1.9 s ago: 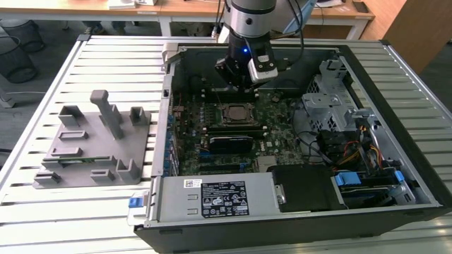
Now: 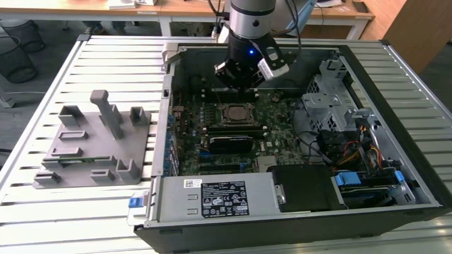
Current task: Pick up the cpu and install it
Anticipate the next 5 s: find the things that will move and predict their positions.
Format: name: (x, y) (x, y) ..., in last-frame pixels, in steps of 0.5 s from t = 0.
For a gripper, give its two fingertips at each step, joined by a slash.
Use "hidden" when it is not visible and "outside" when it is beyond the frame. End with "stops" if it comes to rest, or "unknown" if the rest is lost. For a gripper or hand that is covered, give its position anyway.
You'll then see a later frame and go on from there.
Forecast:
gripper: (240, 101)/(239, 101) (235, 101)/(234, 101) (229, 101)/(229, 101) (224, 101)/(224, 101) (220, 101)/(220, 101) (217, 101)/(216, 101) (215, 101)/(215, 101) (213, 100)/(213, 100) (212, 99)/(211, 99) (210, 97)/(210, 97) (209, 95)/(209, 95)

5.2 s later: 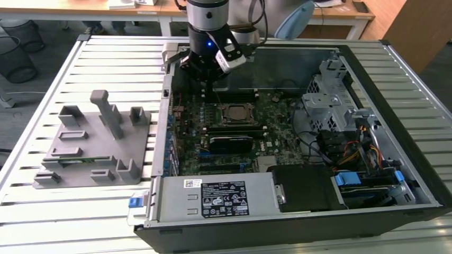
thin metal CPU socket lever: (218, 97) (219, 96) (220, 96) (221, 96) (222, 95) (225, 96) (228, 97) (232, 98) stops
gripper: (209, 94)/(209, 94) (210, 94)/(210, 94) (212, 94)/(212, 94) (214, 94)/(213, 94) (217, 94)/(217, 94) (222, 94)/(221, 94) (224, 93)/(224, 93) (225, 92)/(225, 92) (228, 93)/(228, 93) stops

